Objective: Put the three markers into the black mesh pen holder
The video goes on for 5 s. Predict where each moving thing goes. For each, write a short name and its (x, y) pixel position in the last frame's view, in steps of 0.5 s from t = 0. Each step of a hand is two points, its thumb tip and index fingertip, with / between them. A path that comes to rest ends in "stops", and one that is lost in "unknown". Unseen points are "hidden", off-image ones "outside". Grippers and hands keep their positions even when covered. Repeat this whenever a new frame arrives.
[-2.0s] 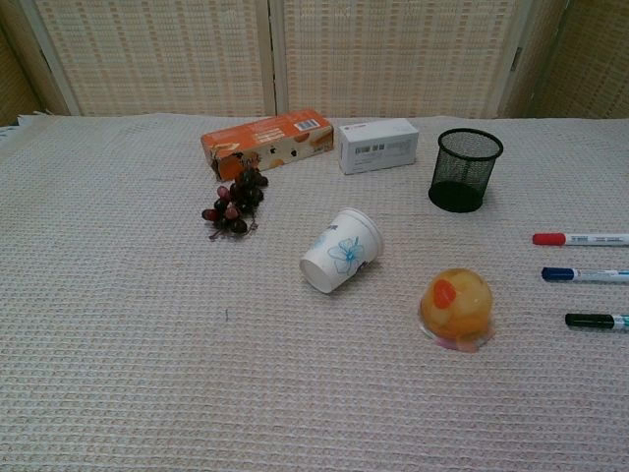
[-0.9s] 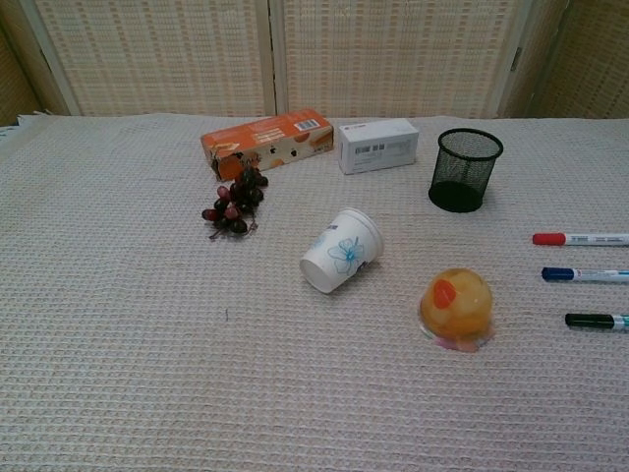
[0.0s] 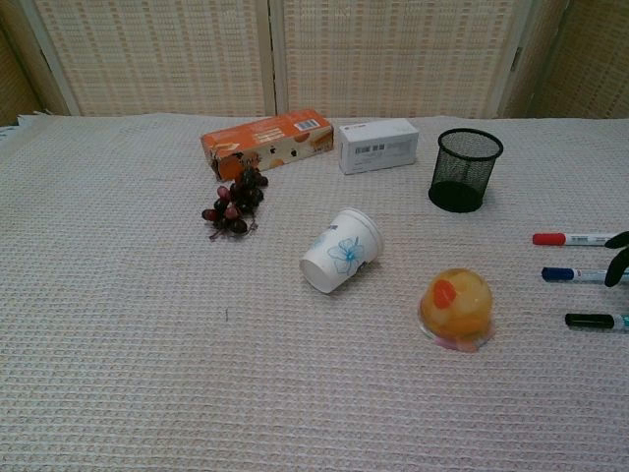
black-capped green marker: (611, 321) (611, 321) (617, 329) (617, 316) (598, 148) (538, 67) (459, 97) (451, 135) (459, 158) stops
five-fingered robot hand: (627, 317)/(609, 284) (627, 328)/(622, 300) (627, 336)/(627, 318) (627, 324)/(627, 304) (605, 156)/(594, 112) (544, 73)/(534, 32) (463, 101)/(461, 84) (456, 130)/(455, 114) (484, 118)/(479, 101) (564, 175)/(536, 139) (627, 275)/(609, 245)

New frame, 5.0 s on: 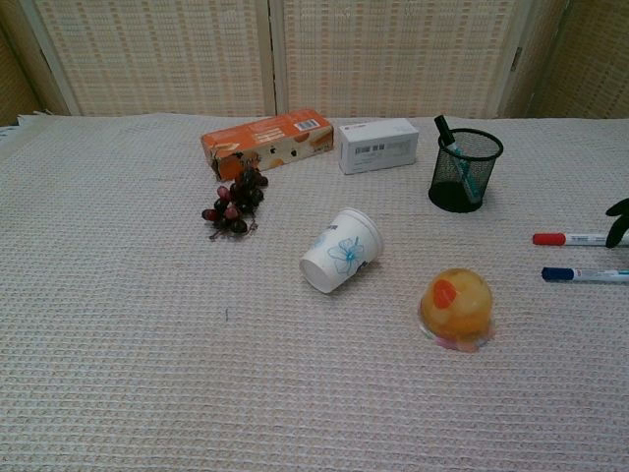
blue-capped white marker: (596, 275) (596, 275) (596, 275) (599, 278) (591, 256) (525, 123) (477, 47) (464, 107) (470, 146) (463, 155) (463, 155)
five-fingered robot hand: (627, 275)/(609, 245) (572, 279)/(545, 255) (575, 280)/(557, 265) (572, 281)/(563, 270) (562, 255)/(552, 241) (519, 102)/(514, 81) (475, 22)/(472, 9) (465, 85)/(458, 68) (499, 128)/(484, 106) (551, 146)/(519, 116) (627, 246)/(602, 218)

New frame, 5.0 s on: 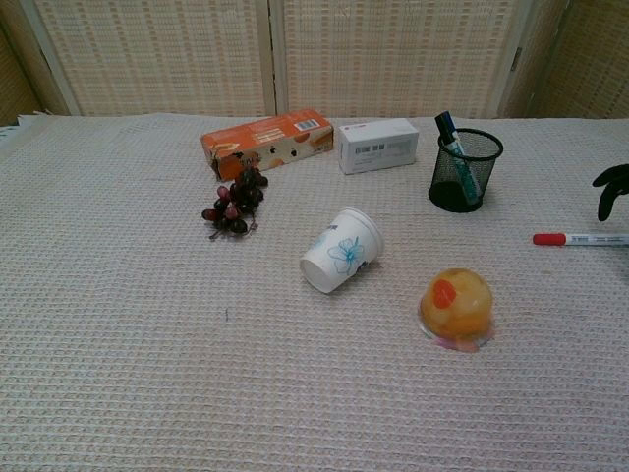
red-capped white marker: (587, 239) (587, 239) (586, 238) (585, 235) (542, 142) (502, 67) (469, 88) (470, 132) (471, 145) (476, 147) (476, 147)
five-fingered robot hand: (627, 246)/(602, 218) (573, 244)/(550, 230) (566, 244)/(549, 230) (557, 237)/(548, 223) (525, 131)/(520, 108) (496, 43)/(492, 29) (465, 66)/(461, 53) (463, 112)/(460, 96) (484, 112)/(483, 103) (518, 28)/(501, 0) outside

